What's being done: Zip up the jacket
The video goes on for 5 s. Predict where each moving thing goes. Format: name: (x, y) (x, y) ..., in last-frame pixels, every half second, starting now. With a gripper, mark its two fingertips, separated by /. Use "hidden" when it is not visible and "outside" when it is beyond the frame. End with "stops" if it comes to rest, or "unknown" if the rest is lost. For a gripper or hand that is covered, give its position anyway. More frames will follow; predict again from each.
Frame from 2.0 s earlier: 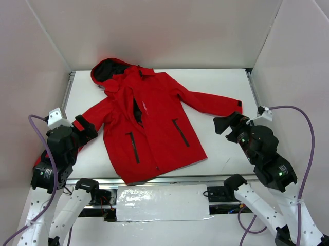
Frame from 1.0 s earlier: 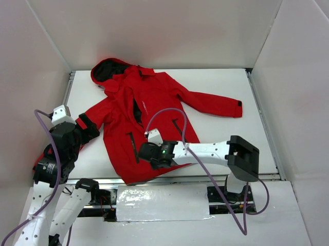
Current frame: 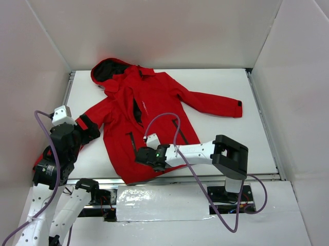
left gripper: (82, 115)/(75, 123) (125, 133)/(123, 135) (152, 146)/(151, 148) (163, 153)/(162, 155) (167, 153)/(166, 156) (164, 154)/(162, 156) (160, 154)/(159, 156) (162, 154)/(160, 156) (164, 157)/(163, 159) (166, 160)/(165, 162) (162, 155)/(160, 158)
right gripper: (153, 168)/(156, 171) (164, 153)/(164, 155) (163, 155)/(164, 157) (164, 154)/(165, 155) (166, 153)/(166, 155) (166, 154)/(167, 155) (165, 154)/(165, 156) (165, 155)/(165, 156) (165, 155)/(165, 156) (164, 155)/(165, 156) (166, 159)/(167, 160)

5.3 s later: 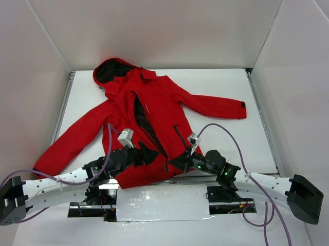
left gripper: (159, 152)/(157, 155) (163, 156)/(161, 160) (167, 158)/(165, 162) (170, 158)/(167, 162) (168, 159)/(166, 162) (164, 161)/(163, 164) (163, 163)/(161, 165) (163, 163)/(161, 166) (164, 164)/(163, 166) (165, 164)/(163, 166) (163, 166)/(162, 169)
right gripper: (168, 161)/(168, 163) (164, 158)/(165, 160) (166, 161)/(166, 163) (167, 164)/(167, 166) (167, 166)/(167, 167) (165, 171)/(167, 174) (163, 175)/(165, 178) (162, 176)/(164, 179) (163, 175)/(163, 177) stops

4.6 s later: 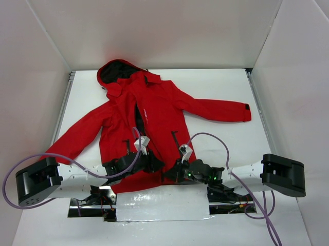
left gripper: (164, 163)/(163, 166) (163, 167)/(161, 169) (163, 168)/(161, 171) (163, 167)/(161, 169) (161, 168)/(159, 170) (161, 172)/(159, 174) (162, 174)/(160, 176) (161, 171)/(159, 173) (159, 166)/(158, 169) (159, 163)/(158, 166) (159, 164)/(158, 166)

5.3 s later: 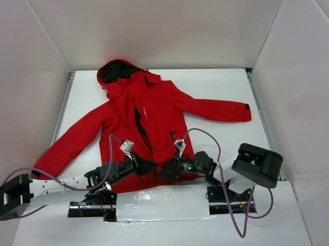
left gripper: (159, 164)/(158, 166) (159, 163)/(158, 165) (158, 161)/(157, 163) (157, 160)/(157, 162) (158, 160)/(157, 162) (158, 161)/(157, 163) (158, 161)/(156, 164) (160, 159)/(157, 166) (156, 154)/(152, 159) (168, 160)/(166, 167) (170, 144)/(168, 150)
right gripper: (156, 174)/(157, 175) (154, 173)/(155, 175) (154, 171)/(155, 173) (155, 171)/(156, 172) (155, 169)/(156, 171) (155, 169)/(156, 170) (155, 169)/(156, 170) (155, 164)/(156, 166) (164, 149)/(165, 151) (181, 137)/(181, 139) (185, 137)/(186, 139)

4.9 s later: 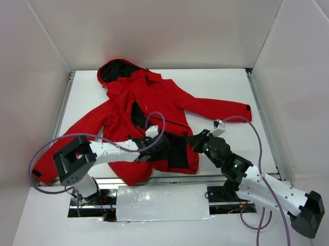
left gripper: (169, 147)/(167, 153) (174, 142)/(172, 148) (180, 158)/(178, 165) (182, 161)/(179, 167) (184, 162)/(182, 168) (187, 163)/(185, 169) (184, 163)/(182, 169) (175, 163)/(173, 170) (175, 164)/(173, 171) (179, 166)/(177, 172) (186, 166)/(184, 172)

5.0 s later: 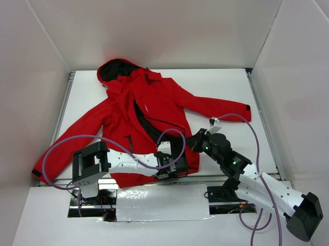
left gripper: (186, 166)/(184, 172) (188, 166)/(186, 172) (187, 166)/(185, 172) (185, 165)/(183, 171) (185, 165)/(183, 171) (187, 165)/(185, 171) (188, 165)/(186, 171) (190, 165)/(188, 171) (189, 165)/(187, 171) (183, 164)/(181, 171) (173, 164)/(171, 171)
right gripper: (185, 139)/(186, 141) (186, 139)/(187, 141) (185, 140)/(186, 142) (184, 140)/(185, 142) (184, 140)/(185, 142) (186, 140)/(186, 142) (187, 139)/(188, 141) (188, 139)/(189, 141) (187, 139)/(188, 141) (183, 140)/(184, 142) (178, 142)/(178, 144)

